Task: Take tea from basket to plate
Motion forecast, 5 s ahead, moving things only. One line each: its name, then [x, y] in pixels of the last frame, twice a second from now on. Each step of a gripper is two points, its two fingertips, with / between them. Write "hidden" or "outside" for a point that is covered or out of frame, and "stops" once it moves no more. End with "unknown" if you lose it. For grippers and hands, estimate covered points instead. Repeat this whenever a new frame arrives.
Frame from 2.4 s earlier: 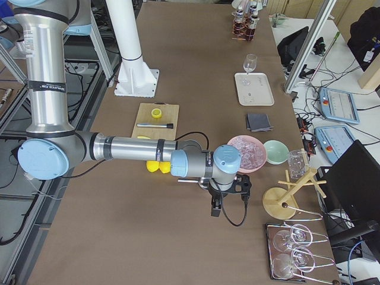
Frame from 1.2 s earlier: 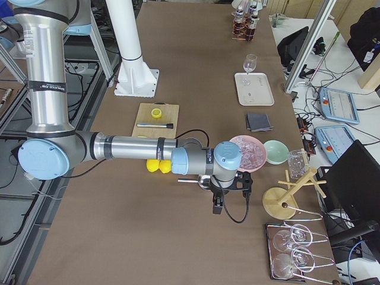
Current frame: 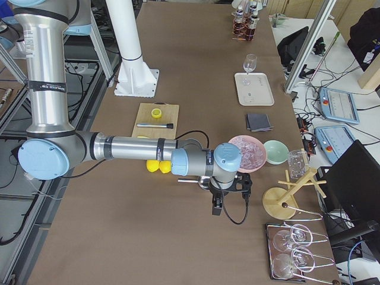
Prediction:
copper wire basket: [243, 25] [237, 21] [231, 16] [223, 19] [212, 39] [203, 56] [201, 62] [198, 67] [197, 70] stops
tea bottle with white cap: [251, 27] [246, 22] [240, 17] [233, 21] [222, 42] [212, 62] [209, 68] [206, 74] [205, 77] stops
tea bottle with white cap: [238, 21] [232, 16] [225, 12] [218, 15] [207, 34] [198, 51] [196, 57] [193, 63] [191, 66] stops
tea bottle with white cap: [251, 18] [244, 13] [237, 9] [229, 11] [220, 29] [212, 45] [210, 51] [209, 57] [207, 60] stops
robot's left gripper: outside outside outside outside outside [211, 24]/[214, 24] [205, 37]/[208, 37] [204, 41]/[207, 42] [202, 42]/[206, 42] [199, 37]/[202, 37] [200, 42]/[204, 42]
robot's right gripper: [216, 190]/[215, 211] [216, 190]/[215, 211] [216, 190]/[215, 211] [216, 191]/[215, 211] [216, 191]/[215, 211] [215, 191]/[214, 211] [214, 191]/[213, 212] [213, 192]/[212, 213] [217, 184]/[216, 205] [220, 163]/[221, 184] [220, 151]/[226, 170]

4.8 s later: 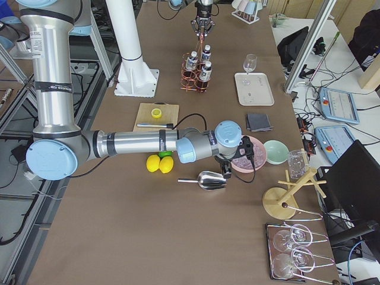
robot's right gripper: [220, 154]/[225, 173] [219, 147]/[228, 163] [223, 133]/[234, 146] [224, 115]/[235, 128] [216, 102]/[226, 114] [209, 84]/[219, 95] [199, 69]/[212, 78] [197, 64]/[210, 70] [206, 61]/[217, 67] [202, 59]/[213, 65] [203, 59]/[212, 64]

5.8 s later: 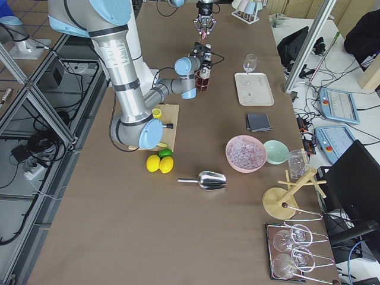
copper wire basket: [196, 69] [196, 69] [197, 69] [197, 69] [198, 68] [202, 65] [210, 58] [215, 44] [221, 31] [225, 26] [230, 22]
tea bottle with white cap: [204, 75] [203, 74] [204, 73] [209, 68] [214, 61] [220, 56] [232, 58] [249, 63] [266, 69] [264, 74] [260, 79]
tea bottle with white cap: hidden hidden hidden hidden hidden hidden hidden hidden [217, 23] [221, 20] [226, 17]
tea bottle with white cap: [206, 59] [206, 59] [206, 59] [207, 59] hidden hidden hidden hidden [231, 20] [235, 18] [239, 15]
robot's left gripper: [202, 39]/[206, 39] [202, 39]/[206, 39] [202, 39]/[206, 39] [202, 39]/[206, 39] [205, 36]/[208, 36] [206, 34]/[210, 34] [213, 23]/[217, 22] [220, 3]/[223, 3] outside outside outside
robot's right gripper: [203, 58]/[211, 62] [204, 59]/[209, 61] [205, 56]/[210, 59] [210, 51]/[215, 54] [215, 44]/[220, 47] [222, 38]/[227, 41] [234, 39]/[239, 43] [257, 47]/[261, 51] [274, 51]/[278, 55] [267, 56]/[270, 60] [264, 63]/[267, 67]

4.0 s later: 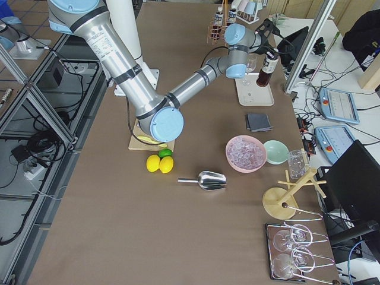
copper wire basket: [221, 30] [226, 26] [230, 22] [234, 22] [238, 22] [241, 22] [242, 24] stops
tea bottle with white cap: [267, 69] [263, 74] [259, 79] [257, 81] [254, 83] stops
tea bottle with white cap: [217, 23] [222, 20] [226, 17] [230, 17] [234, 17] [238, 18] [238, 19] stops
tea bottle with white cap: [231, 20] [235, 17] [240, 15] [243, 15] [246, 16] [248, 17] [249, 18] stops
robot's right gripper: [274, 51]/[278, 55] [266, 57]/[270, 61] [264, 64]/[267, 67] [261, 68]/[264, 72] [257, 71]/[260, 74] [256, 71]/[259, 75] [255, 71]/[258, 75] [253, 67]/[259, 76] [256, 64]/[263, 74] [257, 71]/[266, 82] [248, 95]/[256, 109]

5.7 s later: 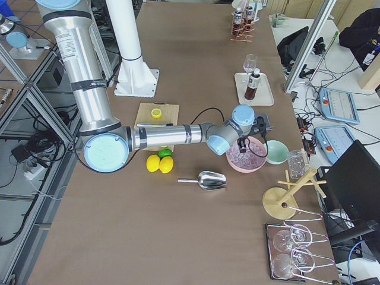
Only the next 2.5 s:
robot's left gripper: outside outside outside/[208, 2] outside/[206, 4] outside/[208, 1] outside/[207, 1]
robot's right gripper: [238, 132]/[241, 149] [235, 156]/[237, 174] [226, 167]/[225, 185] [212, 175]/[208, 195] [209, 186]/[203, 206] [208, 185]/[203, 205]

